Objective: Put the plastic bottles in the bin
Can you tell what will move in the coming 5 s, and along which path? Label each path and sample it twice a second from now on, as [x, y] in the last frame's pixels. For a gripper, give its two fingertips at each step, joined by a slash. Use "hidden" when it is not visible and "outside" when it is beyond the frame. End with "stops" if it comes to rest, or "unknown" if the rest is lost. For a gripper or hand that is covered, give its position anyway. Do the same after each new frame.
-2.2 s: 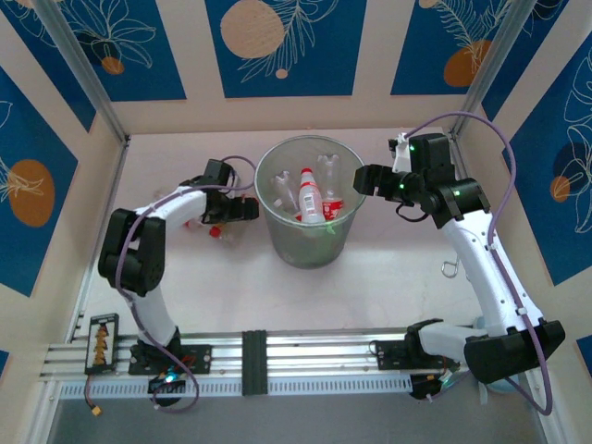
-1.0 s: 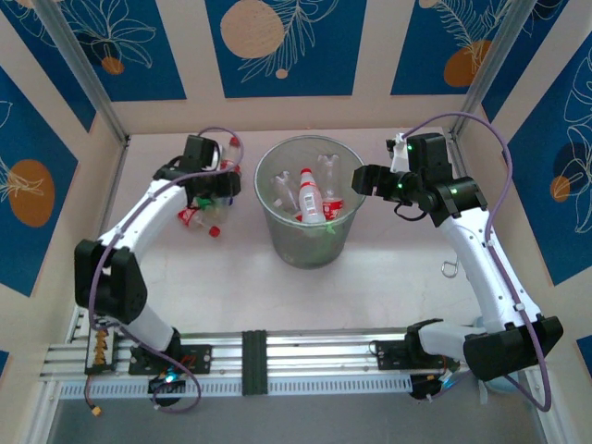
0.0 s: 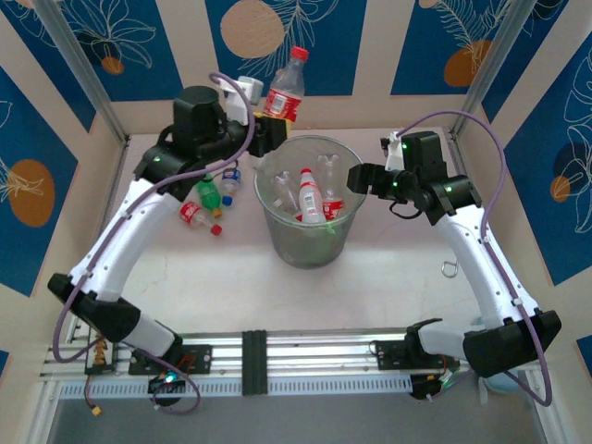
translucent green bin: [309, 201] [309, 201] [310, 201] [310, 201] [310, 201] [310, 201] [309, 202] [307, 214] stops
large cola bottle with barcode label: [280, 114] [297, 156] [307, 173] [303, 175] [305, 179] [305, 180] [305, 180] [299, 195] stops
clear cola bottle with red logo label: [188, 211] [188, 211] [188, 211] [188, 211] [188, 211] [188, 211] [188, 211] [188, 211] [188, 211] [188, 210] [184, 200]
small bottle with white and red label: [311, 200] [311, 200] [311, 202] [314, 204] [315, 208] [315, 208] [315, 209] [320, 225] stops
robot's left gripper: [272, 120]/[286, 123] [290, 165]/[302, 167] [290, 170]/[313, 176] [297, 149]/[317, 155] [304, 164]/[318, 169] [294, 164]/[319, 174] [222, 142]/[255, 145] [168, 211]/[194, 194] [172, 214]/[192, 195] [179, 216]/[193, 200] [178, 208]/[189, 195]
robot's right gripper: [352, 178]/[376, 182] [351, 179]/[375, 182] [350, 179]/[374, 182] [350, 179]/[374, 182] [352, 178]/[376, 182] [353, 179]/[371, 182] [358, 182]/[365, 183] stops

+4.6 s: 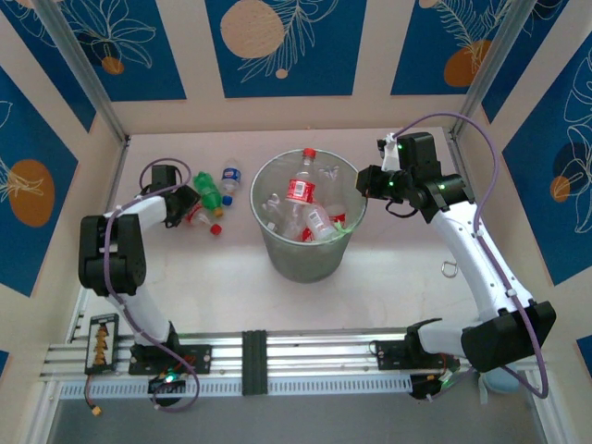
large cola bottle with barcode label: [299, 195] [299, 195] [298, 195] [298, 196] [297, 196] [301, 198] [302, 199] [304, 199] [309, 199] [312, 197] [312, 195]
clear cola bottle with red logo label: [188, 210] [183, 197] [214, 186] [245, 175] [277, 164] [281, 180] [280, 182] [280, 187] [282, 194] [285, 196] [285, 199]
robot's left gripper: [180, 215]/[192, 200] [175, 202]/[186, 189] [169, 140]/[186, 131] [243, 121]/[260, 125] [272, 153]/[287, 158] [276, 176]/[290, 179] [267, 161]/[297, 171] [278, 157]/[293, 161] [276, 167]/[289, 170] [277, 170]/[291, 173] [281, 180]/[295, 184]
robot's right gripper: [359, 181]/[362, 182] [359, 182]/[362, 182] [359, 182]/[362, 182] [358, 182]/[360, 182] [357, 182]/[359, 182] [357, 182]/[359, 183] [356, 182]/[359, 183] [356, 182]/[359, 182] [355, 182]/[359, 183] [348, 161]/[360, 161] [327, 172]/[336, 171]

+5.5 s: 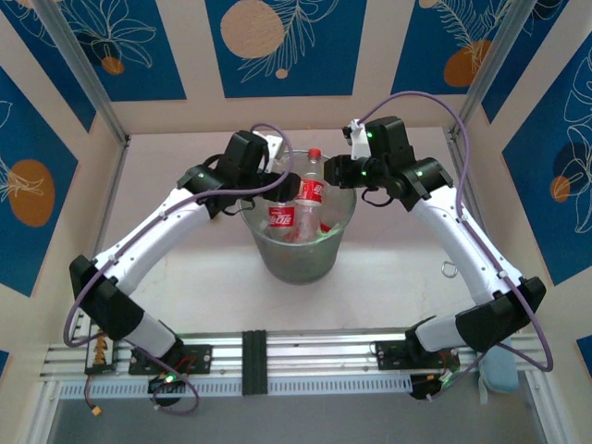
green bottle with yellow cap: [204, 195] [204, 195] [204, 195] [204, 195] [203, 196] [201, 196] [198, 190] [206, 165] [259, 174] [267, 196] [270, 220]
robot's left gripper: [268, 176]/[293, 183] [223, 148]/[255, 152] [179, 171]/[211, 162] [180, 193]/[206, 178] [187, 206]/[209, 194] [191, 209]/[208, 199] [191, 204]/[206, 195] [199, 159]/[217, 153] [258, 186]/[277, 183] [257, 193]/[285, 190] [246, 184]/[271, 184]
robot's right gripper: [326, 170]/[336, 170] [330, 162]/[341, 162] [348, 175]/[365, 175] [354, 186]/[366, 187] [356, 189]/[363, 191] [355, 189]/[362, 191] [354, 190]/[361, 191] [353, 190]/[360, 191] [350, 190]/[358, 191] stops

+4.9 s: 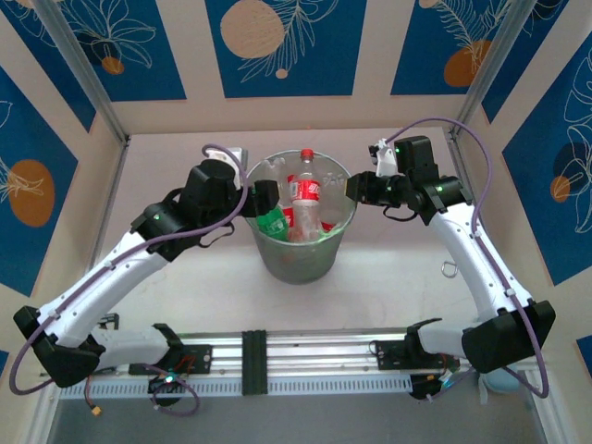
small bottle with blue label and cap: hidden hidden hidden [229, 181] [229, 181] [229, 181] [229, 181] [228, 181] [218, 147] [226, 123] [311, 158]
robot's left gripper: [245, 187]/[274, 187] [255, 192]/[274, 193] [247, 189]/[275, 192] [216, 151]/[251, 152] [201, 168]/[232, 162] [216, 178]/[244, 174] [222, 190]/[243, 187] [223, 189]/[240, 187] [209, 159]/[227, 158] [206, 120]/[231, 124] [299, 161]/[319, 169]
robot's right gripper: [347, 188]/[355, 189] [348, 188]/[355, 189] [346, 188]/[357, 190] [346, 182]/[364, 184] [363, 189]/[389, 192] [366, 199]/[391, 203] [366, 201]/[391, 205] [366, 201]/[391, 205] [365, 201]/[388, 205] [360, 192]/[372, 195] [355, 194]/[359, 195]

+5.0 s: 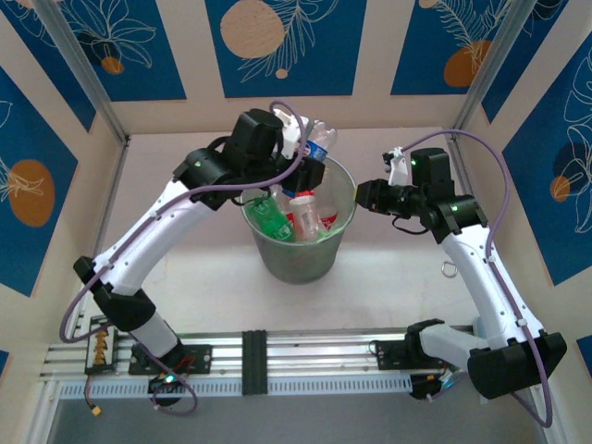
green bottle with yellow cap: [271, 219] [272, 223] [273, 225] [284, 243] stops
small bottle with blue label and cap: [311, 158] [320, 188] [328, 203] [328, 207] stops
robot's left gripper: [300, 161]/[320, 169] [313, 196]/[332, 199] [309, 194]/[335, 197] [316, 190]/[335, 193] [317, 188]/[337, 191] [207, 169]/[246, 170] [153, 227]/[190, 222] [155, 225]/[189, 221] [167, 214]/[200, 213] [169, 209]/[202, 208] [171, 211]/[203, 210]
robot's right gripper: [355, 194]/[359, 195] [355, 194]/[359, 195] [356, 194]/[359, 194] [356, 194]/[359, 194] [356, 193]/[360, 194] [366, 176]/[396, 182] [387, 207]/[418, 214] [390, 213]/[421, 221] [380, 206]/[412, 208] stops

